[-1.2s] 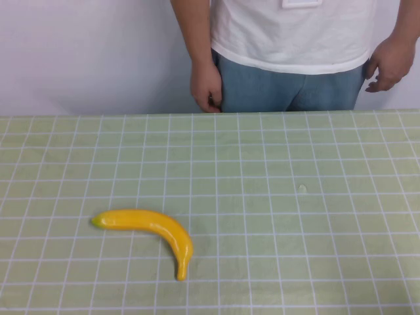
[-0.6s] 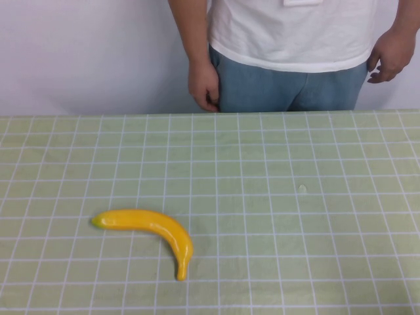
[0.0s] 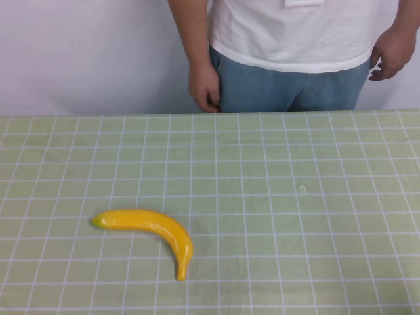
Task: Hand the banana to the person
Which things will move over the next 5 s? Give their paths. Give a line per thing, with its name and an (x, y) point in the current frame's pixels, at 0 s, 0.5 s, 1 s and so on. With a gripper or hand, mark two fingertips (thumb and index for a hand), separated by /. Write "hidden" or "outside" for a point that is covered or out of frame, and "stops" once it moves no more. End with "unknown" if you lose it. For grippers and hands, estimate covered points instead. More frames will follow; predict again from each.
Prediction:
yellow banana: (156, 224) (156, 224) (156, 224) (156, 224) (156, 224) (156, 224) (156, 224) (154, 222) (153, 218) (166, 170) (205, 79)
hand on the left: (215, 103)/(217, 111) (215, 103)/(217, 111) (215, 103)/(217, 111) (217, 103)/(219, 111) (217, 103)/(219, 111) (217, 103)/(219, 111) (217, 103)/(219, 111) (224, 99)/(225, 108) (235, 93)/(237, 103) (226, 105)/(244, 126) (196, 135)/(244, 175)
robot's left gripper: outside outside outside outside (53, 179)/(63, 188) (113, 193)/(119, 216) (121, 206)/(129, 231) (119, 218)/(127, 247) (117, 226)/(121, 241) (126, 201)/(135, 214) (172, 95)/(187, 105)

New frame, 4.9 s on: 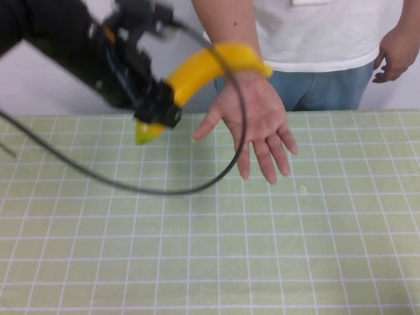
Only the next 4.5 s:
yellow banana: (194, 77) (253, 87) (250, 91) (247, 95) (245, 99) (244, 98) stops
hand on the left: (195, 138)/(245, 178) (198, 123)/(243, 163) (205, 115)/(240, 141) (213, 107)/(237, 118) (220, 100)/(234, 96) (218, 99)/(233, 95) stops
robot's left gripper: (160, 110)/(175, 120) (207, 118)/(221, 128) (198, 111)/(223, 127) (154, 62)/(159, 65) (29, 239)/(29, 239) (1, 288)/(1, 289) outside outside outside outside

